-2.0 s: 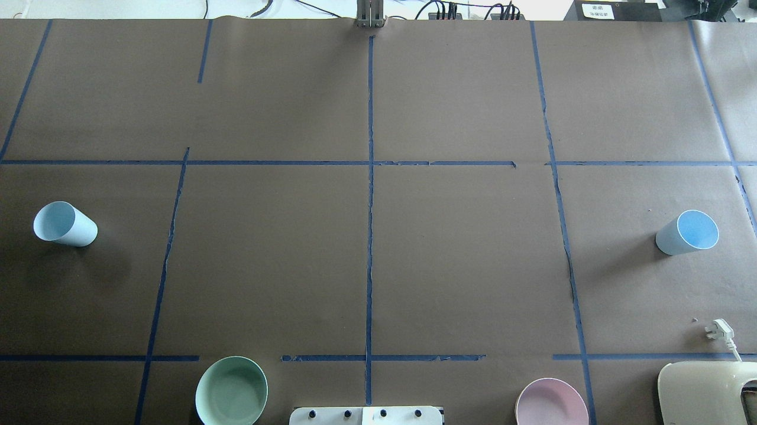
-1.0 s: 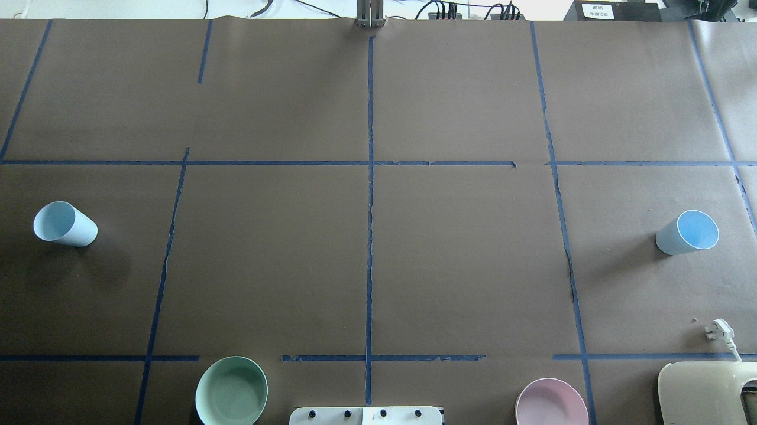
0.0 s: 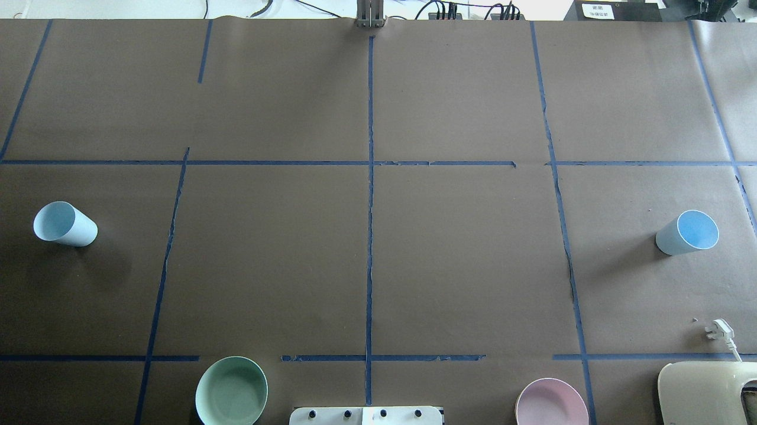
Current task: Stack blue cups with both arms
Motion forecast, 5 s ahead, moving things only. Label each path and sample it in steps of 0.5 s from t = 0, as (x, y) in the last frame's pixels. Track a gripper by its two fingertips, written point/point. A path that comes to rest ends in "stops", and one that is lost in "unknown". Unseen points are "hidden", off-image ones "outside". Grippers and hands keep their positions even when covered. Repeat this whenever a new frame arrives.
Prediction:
pale blue cup: (65, 224) (65, 224) (65, 224) (65, 224) (65, 224) (107, 221) (184, 214) (297, 218) (357, 226) (370, 234) (369, 238)
robot's left gripper: outside outside outside/(7, 210) outside/(40, 216) (18, 225)/(59, 226) (43, 229)/(58, 229) (120, 214)/(121, 214) (290, 226)/(292, 226) (343, 232)/(345, 232) (351, 242)/(353, 242) (349, 244)/(354, 244)
robot's right gripper: outside outside outside outside outside (756, 178)/outside (752, 176)/outside (749, 175)/outside stops

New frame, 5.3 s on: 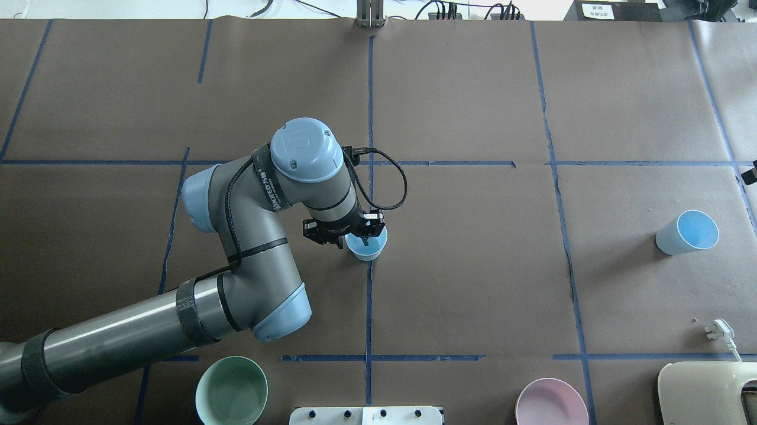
blue cup: (687, 233) (687, 233) (687, 233) (687, 233) (687, 233) (687, 233) (670, 226) (591, 217) (450, 219) (397, 220) (370, 223)
robot's left gripper: (342, 243)/(362, 241) (299, 202)/(345, 192) (256, 170)/(306, 156) (251, 164)/(301, 151) (250, 164)/(301, 151) (250, 162)/(300, 148) (236, 151)/(287, 135) (175, 149)/(227, 137) (129, 159)/(182, 148) stops
robot's right gripper: (744, 180)/outside (734, 187)/outside (713, 204)/(752, 196) (704, 218)/(742, 211) (695, 229)/(733, 221) (690, 237)/(721, 230) (692, 223)/(693, 223) (621, 210)/(622, 210) (454, 228)/(455, 228) (395, 230)/(396, 231) (386, 229)/(388, 229)

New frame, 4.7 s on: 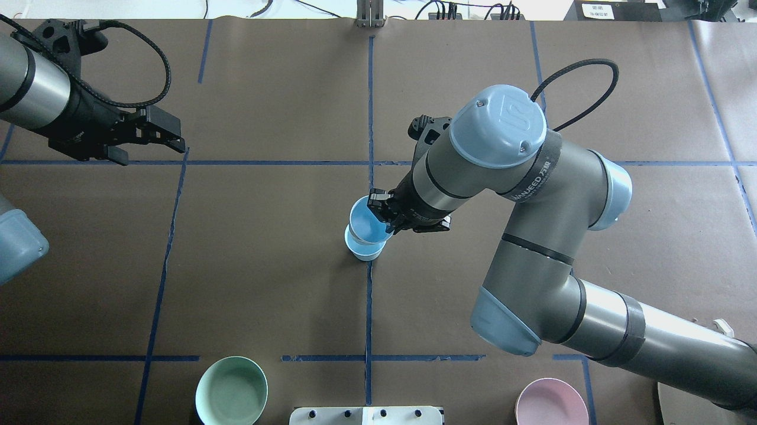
blue cup: (371, 221) (370, 226) (368, 230) stops
robot's left gripper: (128, 159)/(181, 148) (130, 160)/(182, 149) (131, 160)/(183, 148) (130, 161)/(183, 148) (113, 171)/(165, 163) (35, 176)/(88, 183) outside outside outside outside outside
robot's right gripper: (390, 228)/(391, 229) (386, 232)/(388, 232) (387, 234)/(389, 235) (376, 229)/(399, 236) (407, 210)/(455, 224) (532, 180)/(580, 186) (673, 165)/(720, 159) outside outside stops

